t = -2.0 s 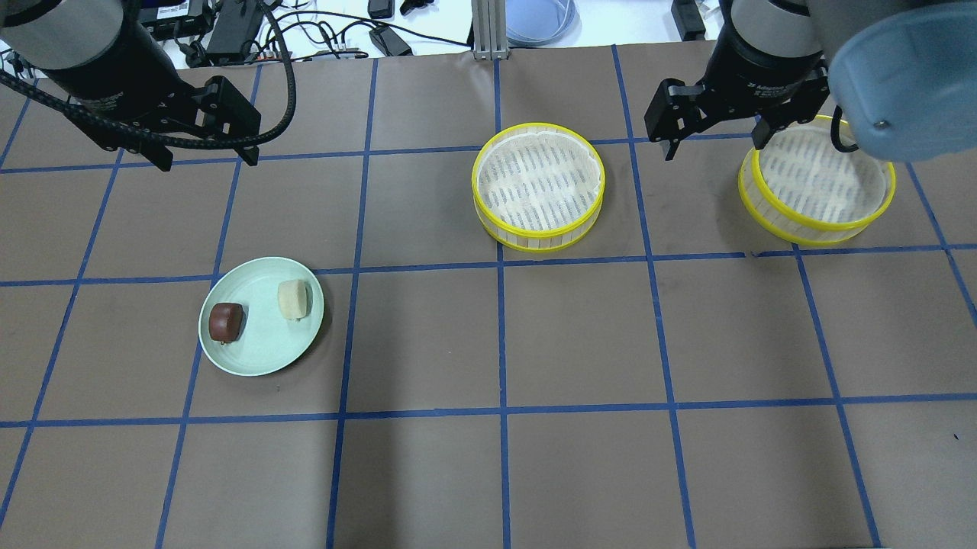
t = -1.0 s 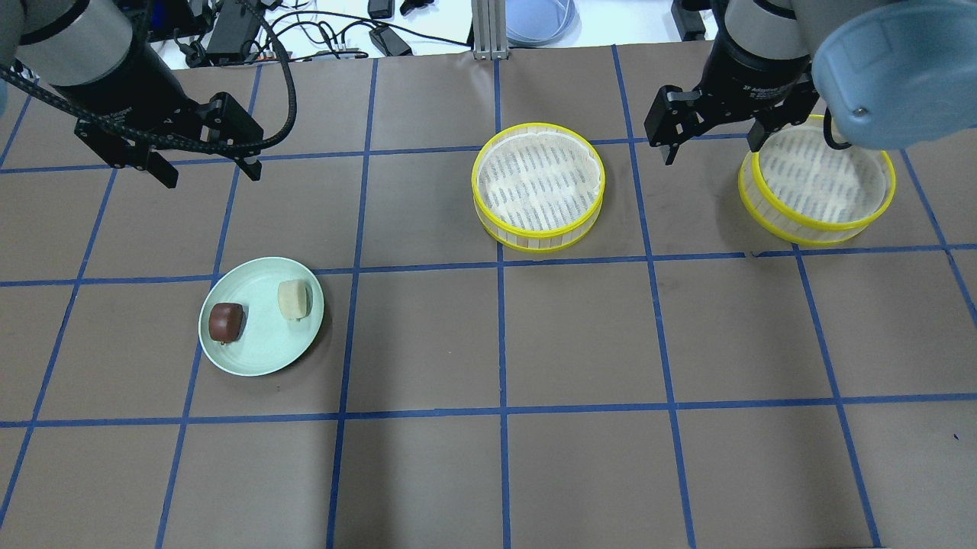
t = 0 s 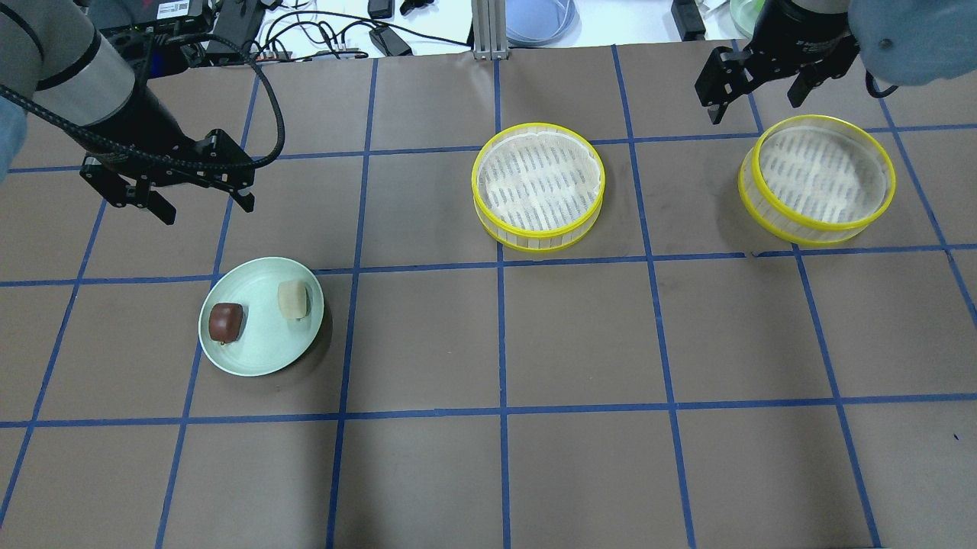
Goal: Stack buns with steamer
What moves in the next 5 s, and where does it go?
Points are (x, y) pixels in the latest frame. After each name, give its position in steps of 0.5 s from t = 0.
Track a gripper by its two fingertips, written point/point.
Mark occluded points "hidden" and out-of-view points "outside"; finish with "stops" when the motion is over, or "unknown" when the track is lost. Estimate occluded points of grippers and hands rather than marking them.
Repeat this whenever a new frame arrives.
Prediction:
white bun: (293, 299) (293, 299) (293, 299) (293, 299) (293, 299) (293, 299) (290, 297) (287, 257) (348, 178) (425, 141) (484, 159)
yellow-rimmed steamer basket: (817, 180) (817, 180) (817, 180) (817, 180) (817, 180) (817, 180) (817, 180) (817, 180) (818, 183) (825, 173) (830, 159)
robot's left gripper: (178, 219)/(250, 206) (184, 225)/(254, 213) (217, 243)/(280, 233) (244, 262)/(300, 252) (259, 286)/(303, 278) (266, 299)/(305, 292) (278, 299)/(300, 295) (283, 258)/(288, 256) (336, 178)/(341, 175) (428, 137)/(431, 134) (475, 159)/(478, 156)
robot's right gripper: (716, 117)/(790, 103) (775, 100)/(844, 84) (839, 112)/(902, 99) (874, 142)/(932, 131) (869, 161)/(920, 151) (873, 167)/(899, 161) (871, 171)/(896, 165) (869, 170)/(891, 165) (877, 167)/(881, 166) (891, 153)/(895, 152) (896, 141)/(901, 140)

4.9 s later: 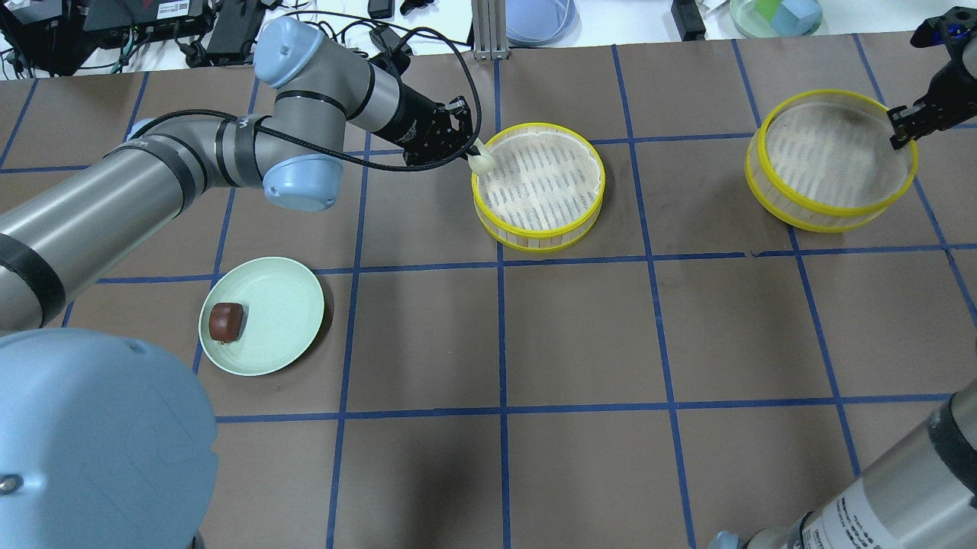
white bun: (484, 157) (487, 167) (490, 177) (493, 185) (493, 185) (493, 185) hidden hidden hidden hidden hidden
yellow-rimmed steamer basket: (832, 160) (822, 154) (811, 147) (794, 140) (741, 128) (619, 135) (543, 150) (539, 157) stops
robot's left gripper: (473, 155)/(476, 153) (481, 172)/(485, 169) (474, 184)/(499, 159) (473, 183)/(507, 142) (395, 168)/(439, 139) (265, 186)/(321, 173) (216, 241)/(269, 238) (220, 282)/(270, 282) (211, 288)/(261, 290) (211, 302)/(260, 305) (219, 315)/(260, 317)
robot's right gripper: (896, 143)/(901, 142) (877, 130)/(882, 129) (874, 126)/(880, 125) (875, 126)/(881, 125) (814, 114)/(819, 114) (690, 126)/(695, 126) (615, 147)/(620, 148) (609, 156)/(613, 156) stops

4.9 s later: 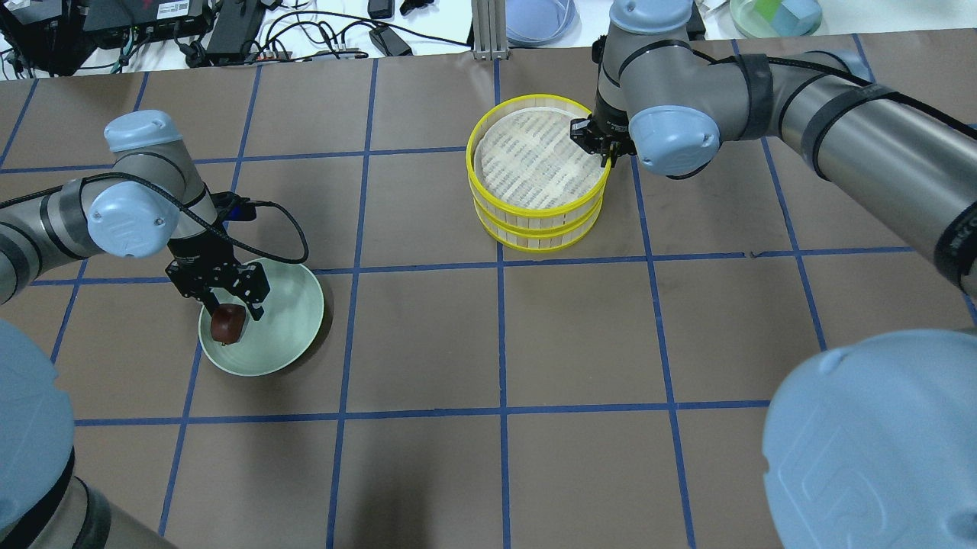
brown bun: (226, 322) (233, 318) (259, 266) (288, 208) (333, 149) (415, 127) (470, 135) (485, 152) (488, 160) stops
robot's left gripper: (218, 314)/(261, 316) (234, 313)/(246, 314) (239, 268)/(246, 268) (263, 207)/(268, 206) (326, 141)/(330, 138) (407, 113)/(411, 110) (466, 126)/(470, 123) (481, 143)/(484, 139) (472, 157)/(499, 127) (457, 150)/(496, 107) (343, 156)/(398, 136)
robot's right gripper: (606, 161)/(611, 162) (606, 161)/(611, 162) (606, 167)/(611, 167) (600, 165)/(618, 166) (597, 138)/(657, 141) (634, 150)/(713, 151) (654, 165)/(744, 165) stops

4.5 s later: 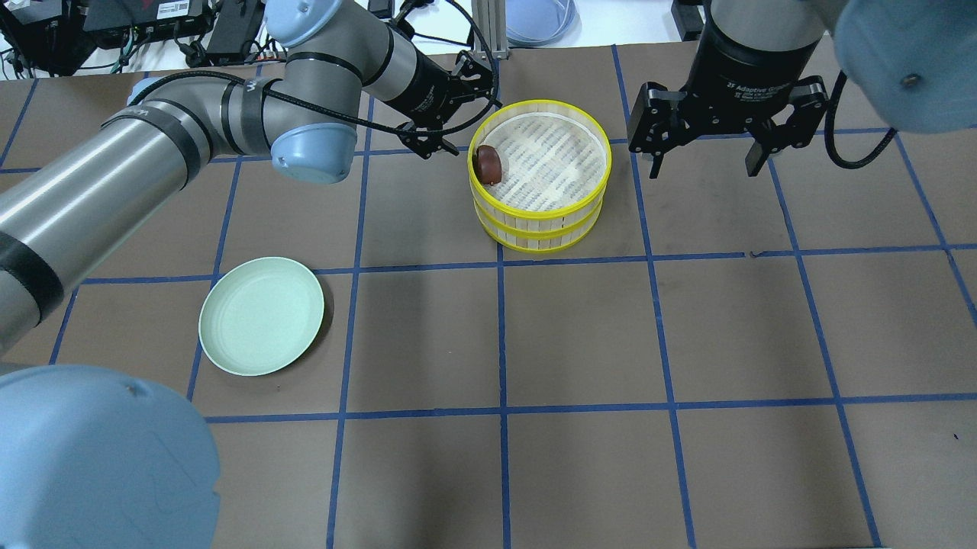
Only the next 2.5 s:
robot's left gripper: (457, 150)/(496, 107) (342, 156)/(396, 137) (232, 172)/(300, 164) (194, 161)/(272, 152) (180, 166)/(262, 157) (181, 179)/(263, 170)
robot's right gripper: (655, 171)/(744, 170) (654, 171)/(743, 170) (650, 153)/(738, 151) (653, 143)/(740, 138) (647, 143)/(730, 133) (646, 146)/(728, 135)

